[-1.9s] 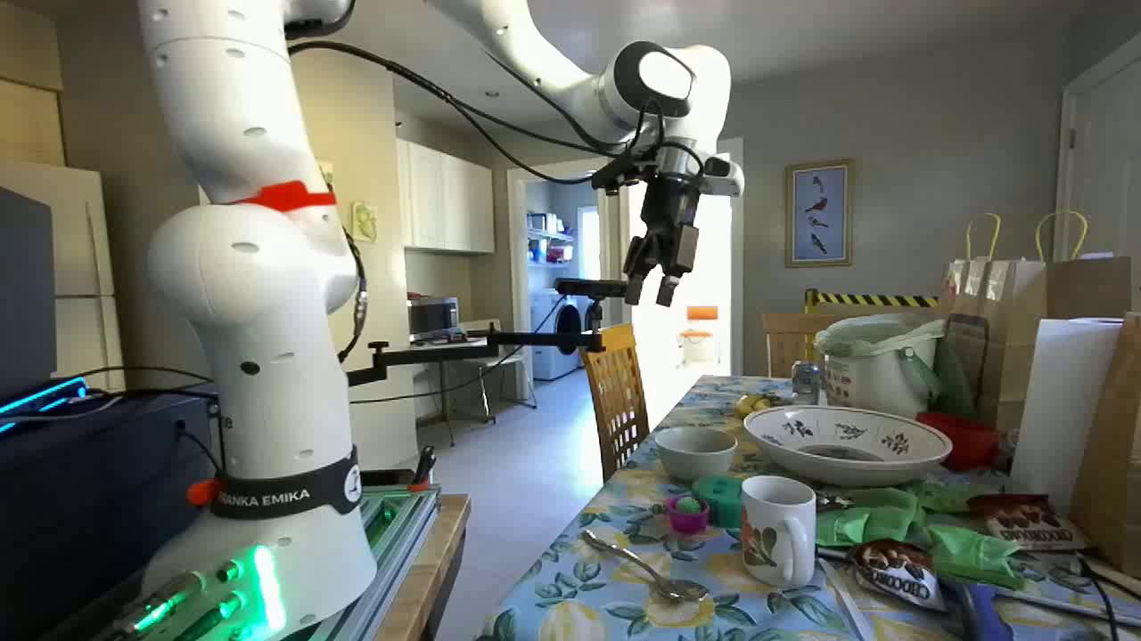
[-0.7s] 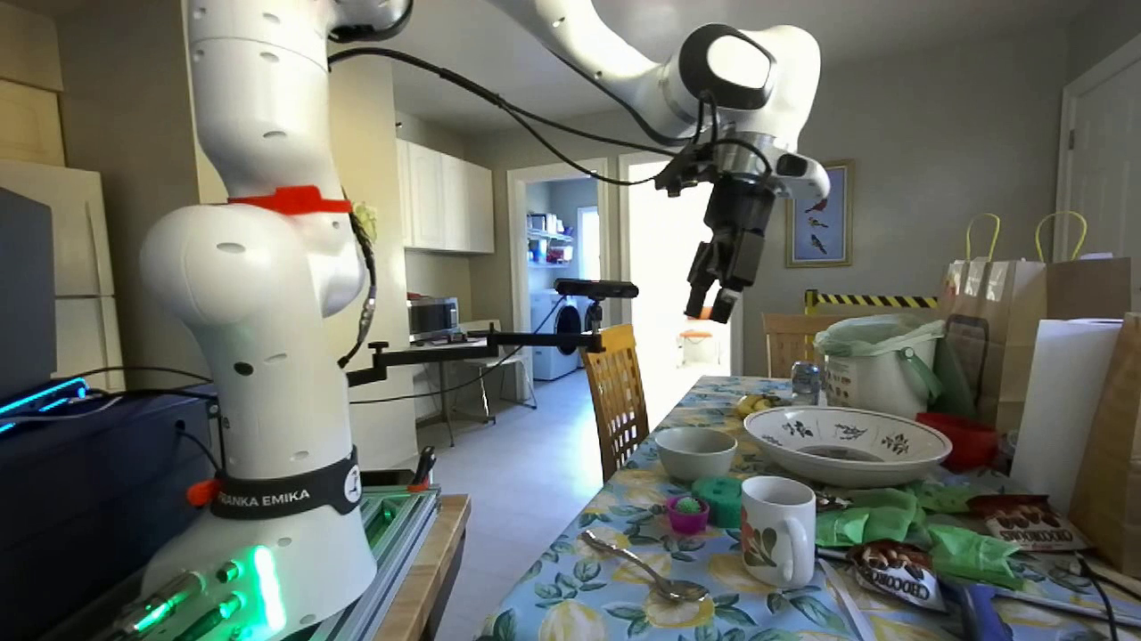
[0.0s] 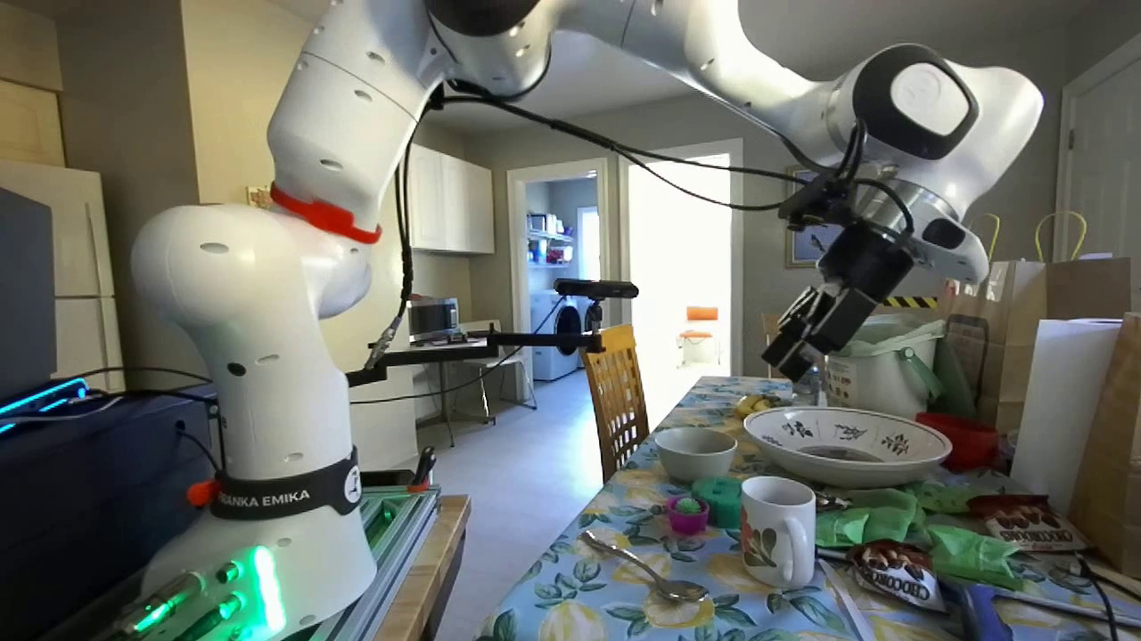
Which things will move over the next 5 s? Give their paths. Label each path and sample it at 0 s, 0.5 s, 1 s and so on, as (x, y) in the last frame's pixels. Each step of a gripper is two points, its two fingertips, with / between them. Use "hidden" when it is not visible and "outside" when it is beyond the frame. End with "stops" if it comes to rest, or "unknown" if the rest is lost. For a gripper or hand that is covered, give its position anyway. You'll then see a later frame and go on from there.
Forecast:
gripper: (789, 376)/(769, 364) (830, 415)/(814, 397) (835, 429)/(819, 407) (834, 433)/(819, 410) (843, 475)/(831, 440) (865, 511)/(853, 466) (853, 533)/(843, 486) (828, 554)/(822, 505) (821, 579)/(819, 529) (823, 586)/(824, 538) (820, 589)/(822, 541)

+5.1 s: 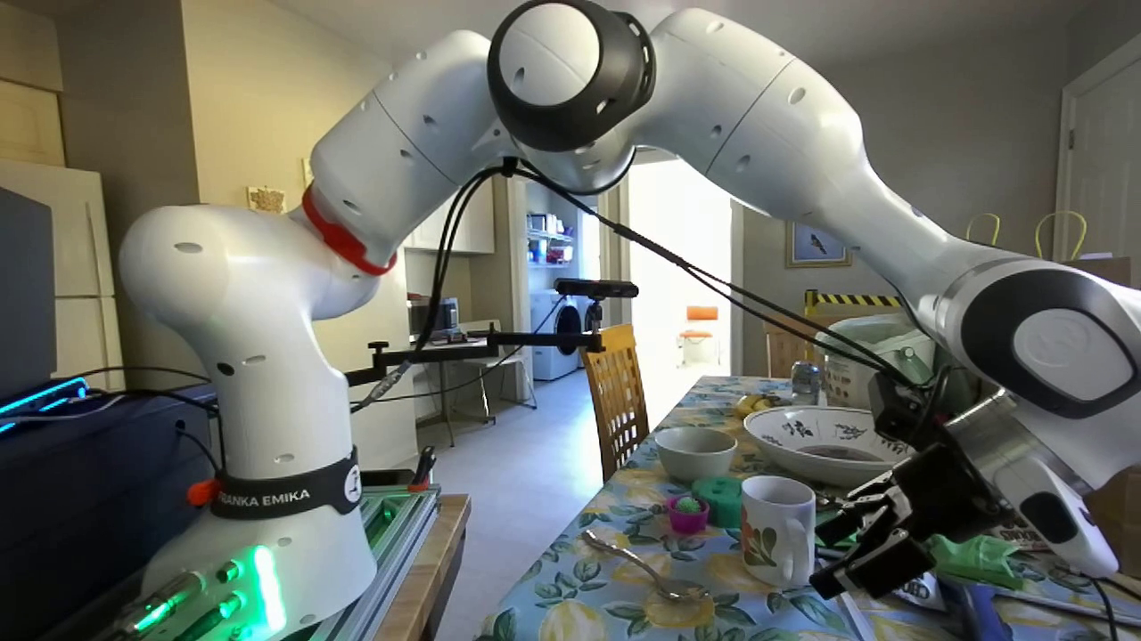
gripper: (819, 590)/(821, 543) (802, 600)/(807, 554) (785, 591)/(794, 550) (778, 593)/(786, 562) (779, 602)/(787, 570) (767, 581)/(776, 556) (770, 574)/(777, 553) (767, 580)/(774, 561) (761, 575)/(768, 558) (758, 565)/(761, 560) (768, 563)/(772, 560)

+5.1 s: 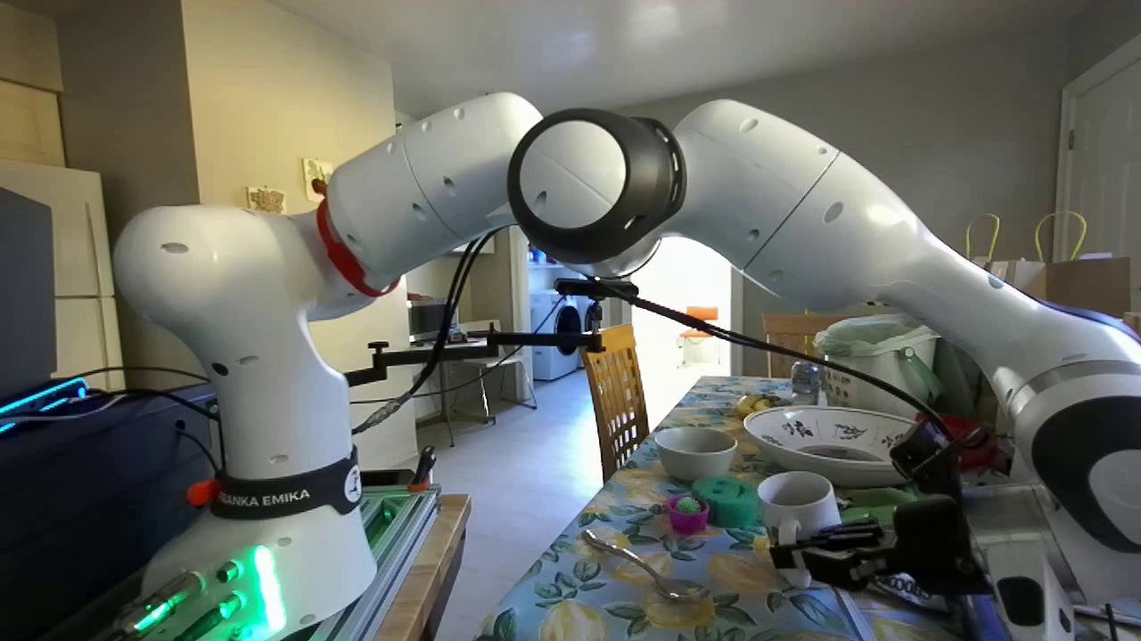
white mug: (802, 529) (842, 489) (823, 467) (799, 447) (767, 427) (703, 415) (695, 417) (695, 417) (692, 415) (697, 404) (707, 393)
gripper: (772, 561)/(775, 558) (807, 510)/(811, 509) (817, 474)/(821, 473) (786, 458)/(791, 457) (727, 433)/(732, 432) (655, 420)/(660, 419) (656, 425)/(661, 424) (656, 425)/(661, 424) (653, 424)/(658, 423) (662, 407)/(667, 407) (676, 398)/(680, 398)

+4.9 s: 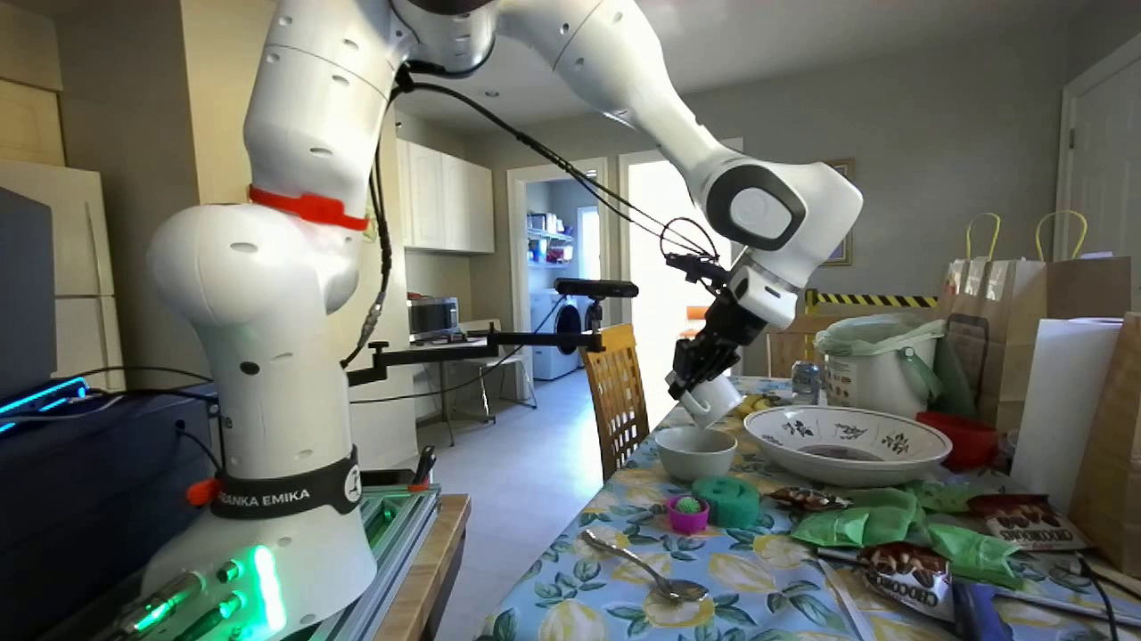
white mug: (706, 394) (712, 390) (717, 387) (722, 384) (720, 384) (720, 387) (721, 390) (724, 390) (733, 386) (734, 378) (733, 376)
gripper: (674, 398)/(678, 398) (688, 397)/(692, 397) (708, 389)/(711, 390) (709, 386)/(711, 386) (714, 385)/(716, 386) (716, 389)/(717, 389) (716, 392)/(717, 393) (723, 392)/(724, 392) (741, 385)/(741, 386) (741, 378)/(741, 379) (745, 372)/(744, 373)

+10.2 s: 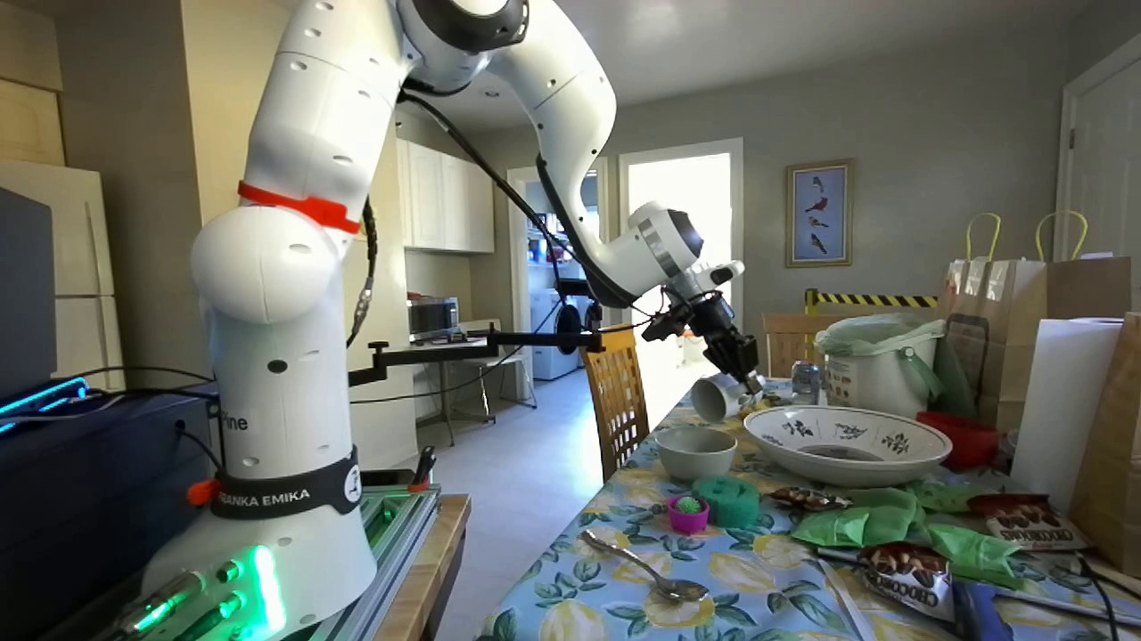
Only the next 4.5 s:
white mug: (724, 394) (722, 395) (720, 394) (719, 390) (717, 387) (717, 383) (717, 377) (718, 367) (718, 365) (723, 358)
gripper: (757, 390)/(754, 390) (756, 393)/(753, 393) (755, 388)/(751, 389) (754, 379)/(750, 380) (748, 375)/(744, 376) (749, 371)/(745, 372) (750, 364)/(746, 366) (750, 354)/(746, 356) (749, 350)/(746, 352) (753, 339)/(749, 341)

